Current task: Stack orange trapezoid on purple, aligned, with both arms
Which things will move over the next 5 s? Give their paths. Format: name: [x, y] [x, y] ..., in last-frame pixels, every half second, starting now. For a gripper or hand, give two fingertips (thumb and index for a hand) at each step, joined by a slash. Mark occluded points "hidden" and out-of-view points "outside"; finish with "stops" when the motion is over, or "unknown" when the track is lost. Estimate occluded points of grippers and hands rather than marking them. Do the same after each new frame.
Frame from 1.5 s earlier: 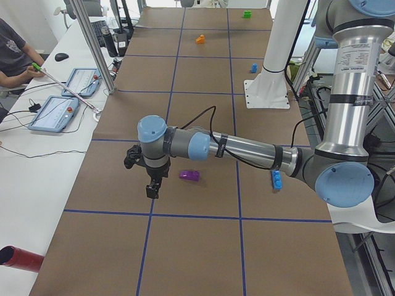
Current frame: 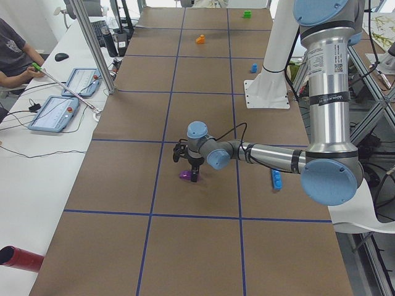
purple trapezoid block: [189, 176] [189, 162] [188, 149] [186, 122] [184, 92] [180, 83] [181, 88] [181, 90] stops
hand on the left: [39, 70]/[45, 75] [39, 70]/[45, 75] [39, 70]/[45, 75] [34, 70]/[40, 76] [29, 71]/[34, 77] [24, 72]/[28, 78] [30, 73]/[34, 79] [31, 73]/[35, 79] stops
hand on the right: [39, 63]/[43, 66] [39, 63]/[43, 66] [39, 63]/[43, 66] [38, 63]/[42, 66] [37, 62]/[41, 66] [41, 56]/[48, 57] [52, 52]/[58, 51] stops
robot's left gripper: [194, 181]/[197, 166] [194, 180]/[196, 172] [194, 157]/[195, 152] [190, 115]/[192, 111] [189, 86]/[192, 83] [182, 87]/[186, 84] [183, 91]/[186, 89] [183, 94]/[186, 91] [177, 89]/[185, 83] [169, 78]/[178, 69] [171, 76]/[180, 67]
robot's right gripper: [193, 5]/[194, 1] [193, 5]/[194, 1] [193, 5]/[194, 1] [193, 5]/[194, 1] [192, 5]/[193, 1] [192, 5]/[193, 1] [192, 5]/[193, 2] [192, 6]/[193, 2] [191, 5]/[192, 2] [192, 7]/[192, 4] [197, 15]/[197, 10]

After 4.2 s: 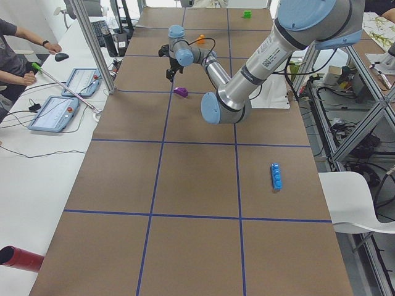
orange trapezoid block: [200, 39] hidden hidden hidden hidden hidden hidden hidden [192, 37] [187, 38] [181, 45]
hand on the left: [32, 72]/[36, 78] [33, 72]/[36, 78] [29, 70]/[32, 76] [16, 62]/[21, 69] [22, 64]/[26, 70] [27, 66]/[32, 71] [33, 68]/[38, 72] stops
hand on the right: [54, 52]/[60, 52] [54, 52]/[60, 52] [50, 55]/[56, 55] [37, 63]/[42, 65] [36, 63]/[41, 65] [35, 63]/[40, 66] [35, 63]/[39, 66] stops
robot's left gripper: [172, 82]/[181, 74] [170, 76]/[179, 67] [172, 77]/[181, 68] [172, 79]/[181, 69] [173, 79]/[181, 69] [173, 79]/[181, 70] [173, 80]/[181, 71] [173, 80]/[182, 71] [172, 85]/[181, 75] [169, 96]/[178, 86] [164, 109]/[174, 99]
robot's right gripper: [191, 6]/[192, 2] [194, 10]/[194, 6] [200, 22]/[199, 17] [203, 34]/[201, 29] [202, 40]/[201, 34] [201, 43]/[200, 37] [202, 43]/[201, 38] [202, 43]/[201, 40] [199, 40]/[198, 38] [187, 37]/[187, 35] [179, 48]/[181, 46]

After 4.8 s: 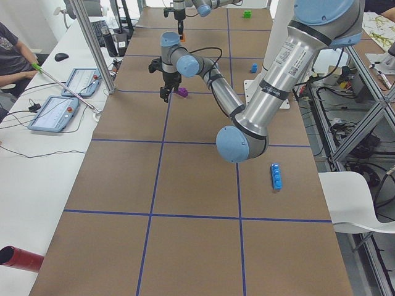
orange trapezoid block: [181, 38] [181, 55] [180, 71] [181, 80] [182, 81] [183, 83] [183, 83] [183, 83] [184, 85] [185, 87] [186, 88]
robot's left gripper: [167, 103]/[176, 93] [160, 119]/[170, 109] [158, 139]/[169, 128] [159, 145]/[170, 133] [159, 146]/[170, 134] stops
robot's right gripper: [181, 41]/[182, 39] [177, 61]/[179, 58] [177, 78]/[180, 75] [180, 84]/[184, 82] [181, 86]/[185, 84] [181, 87]/[185, 84] [182, 87]/[185, 84] [182, 87]/[186, 84] [183, 88]/[186, 85] stops

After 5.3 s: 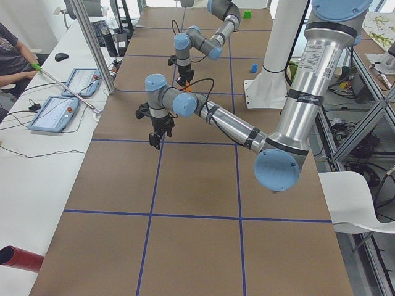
robot's left gripper: [158, 149]/[169, 137] [158, 149]/[169, 137] [159, 150]/[169, 138] [159, 150]/[169, 139] [159, 151]/[169, 139] [159, 151]/[169, 139] [152, 152]/[164, 140] [153, 173]/[165, 158] [162, 196]/[172, 178] [167, 209]/[175, 189] [173, 213]/[180, 192]
robot's right gripper: [184, 89]/[188, 86] [184, 90]/[188, 87] [185, 90]/[188, 87] [184, 90]/[188, 87] [183, 89]/[188, 85] [179, 85]/[187, 78] [171, 59]/[177, 53] [177, 26]/[179, 21] [187, 14]/[188, 9] [191, 9]/[192, 5] [194, 10]/[196, 6]

